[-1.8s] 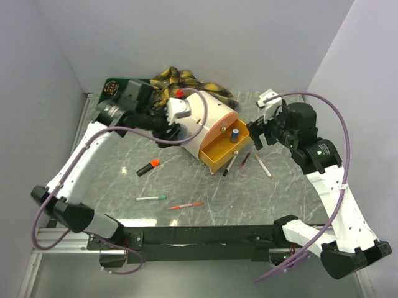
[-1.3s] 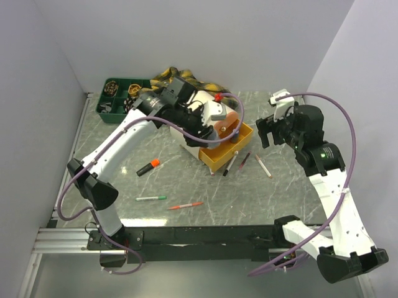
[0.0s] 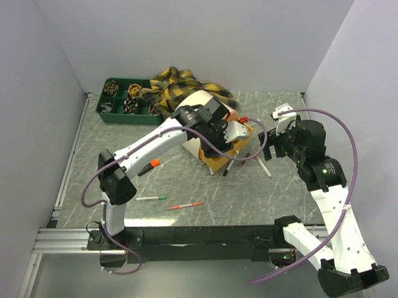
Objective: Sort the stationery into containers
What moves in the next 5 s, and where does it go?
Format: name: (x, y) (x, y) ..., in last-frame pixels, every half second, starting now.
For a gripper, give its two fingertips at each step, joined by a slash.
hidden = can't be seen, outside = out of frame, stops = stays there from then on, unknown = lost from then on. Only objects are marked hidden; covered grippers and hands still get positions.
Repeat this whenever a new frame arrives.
yellow drawer: (225, 145) (225, 145) (225, 145) (225, 145) (225, 145) (220, 143) (214, 142) (210, 143) stops
robot's left gripper: (214, 144)/(217, 157) (214, 142)/(219, 163) (221, 119)/(228, 142) (150, 65)/(159, 69) (166, 83)/(166, 83) (188, 92)/(188, 92) (191, 97)/(191, 97) (191, 98)/(191, 98) (190, 98)/(190, 99) (184, 98)/(189, 100) (183, 100)/(189, 103)
robot's right gripper: (262, 143)/(283, 133) (262, 145)/(282, 135) (259, 146)/(278, 136) (244, 154)/(244, 154) (239, 147)/(239, 147) (232, 144)/(232, 144) (224, 137)/(224, 137) (220, 133)/(220, 133) (221, 139)/(224, 135) (222, 136)/(230, 128) (221, 128)/(227, 122)

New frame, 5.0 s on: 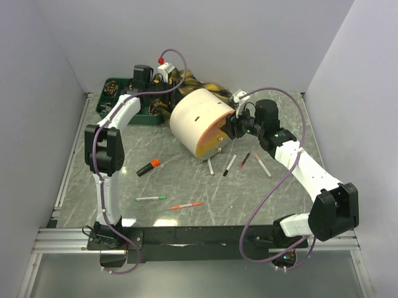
yellow drawer: (210, 142) (210, 142) (205, 147) stops
orange drawer: (215, 127) (215, 127) (219, 132) (221, 135) (223, 137) stops
white marker with peach cap: (263, 166) (263, 166) (263, 166) (263, 166) (263, 166) (263, 166) (263, 166) (263, 166) (265, 165) (273, 143) (250, 126)
robot's left gripper: (183, 100)/(189, 103) (182, 101)/(188, 103) (181, 100)/(187, 103) (179, 100)/(186, 102) (177, 99)/(185, 102) (170, 89)/(178, 93) (149, 89)/(160, 88) (142, 86)/(153, 85) stops
robot's right gripper: (220, 128)/(227, 122) (220, 127)/(221, 126) (228, 138)/(231, 136) (232, 144)/(234, 141) (234, 150)/(239, 145) (254, 149)/(267, 144) (265, 164)/(273, 161) (262, 167)/(268, 164) (265, 167)/(265, 167) (281, 131)/(281, 131) (252, 124)/(252, 124)

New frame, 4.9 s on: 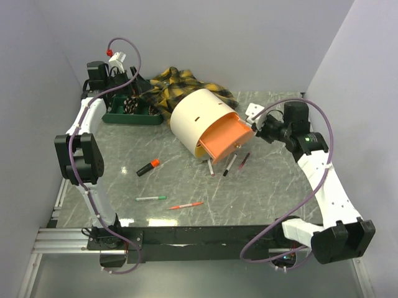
white marker with peach cap: (250, 126) hidden hidden (228, 141) hidden hidden hidden hidden hidden hidden hidden
robot's left gripper: (143, 87)/(154, 86) (143, 90)/(154, 89) (143, 89)/(154, 87) (136, 89)/(150, 87) (134, 92)/(149, 91) (132, 93)/(148, 92) (132, 94)/(147, 93) (133, 95)/(148, 94) stops
robot's right gripper: (254, 127)/(254, 127) (239, 123)/(240, 122) (238, 124)/(239, 113) (272, 127)/(278, 128) (251, 145)/(254, 147) (248, 148)/(251, 149) (245, 152)/(249, 154) (252, 154)/(256, 157) (254, 154)/(261, 158) (251, 149)/(259, 148) (260, 158)/(265, 153)

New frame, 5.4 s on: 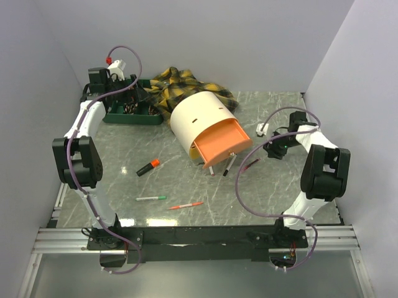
dark red pen: (250, 165) (250, 165) (250, 165) (250, 165) (250, 166) (255, 165) (255, 164) (245, 154) (234, 143) (224, 134) (220, 137)
robot's left gripper: (135, 96)/(149, 95) (141, 98)/(156, 99) (144, 97)/(159, 99) (150, 99)/(165, 101) (151, 98)/(167, 101) (156, 99)/(171, 103) (156, 96)/(172, 100) (156, 91)/(171, 95) (156, 92)/(170, 95) (152, 91)/(167, 94) (152, 92)/(167, 95)
robot's right gripper: (268, 157)/(270, 149) (258, 157)/(256, 150) (269, 161)/(267, 153) (259, 164)/(257, 157) (260, 163)/(258, 158) (261, 162)/(261, 161) (275, 162)/(275, 161) (266, 153)/(266, 153) (247, 126)/(246, 126) (240, 124)/(240, 123) (232, 132)/(231, 130)

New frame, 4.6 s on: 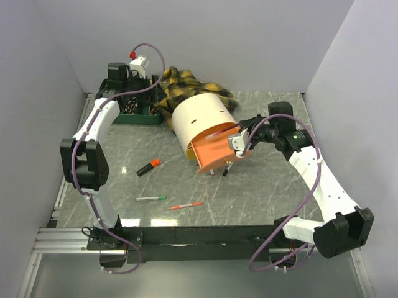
dark red pen: (221, 132) (219, 139) (216, 146) (218, 147) (220, 148) stops
robot's left gripper: (152, 92)/(167, 95) (152, 92)/(167, 95) (151, 91)/(166, 94) (132, 116)/(151, 115) (133, 135)/(152, 134) (124, 130)/(144, 130) (116, 124)/(136, 124) (117, 120)/(137, 120) (120, 121)/(139, 120) (120, 121)/(139, 121) (116, 122)/(136, 124)
robot's right gripper: (239, 124)/(239, 123) (232, 134)/(229, 127) (240, 126)/(240, 118) (257, 137)/(265, 135) (249, 151)/(255, 155) (242, 143)/(244, 146) (228, 151)/(229, 152) (242, 162)/(243, 163) (253, 156)/(258, 156) (257, 169)/(258, 162) (255, 164)/(254, 157)

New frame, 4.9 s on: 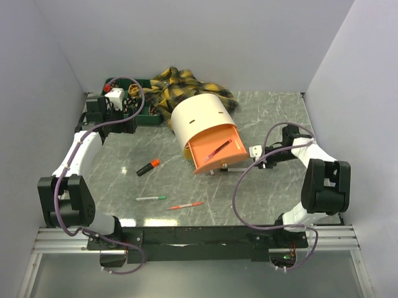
robot's left gripper: (116, 123)/(136, 125) (160, 128)/(176, 138) (170, 118)/(186, 129) (154, 123)/(165, 129) (170, 135)/(170, 135) (177, 120)/(177, 120) (179, 112)/(179, 112) (169, 107)/(172, 108) (141, 97)/(160, 104) (139, 106)/(158, 113) (140, 108)/(158, 115)
robot's right gripper: (254, 166)/(253, 158) (270, 157)/(270, 149) (268, 162)/(269, 153) (265, 142)/(268, 137) (247, 103)/(247, 103) (233, 106)/(233, 106) (231, 104)/(231, 104) (246, 108)/(248, 107) (263, 170)/(263, 163) (259, 167)/(257, 159) (257, 164)/(255, 155)

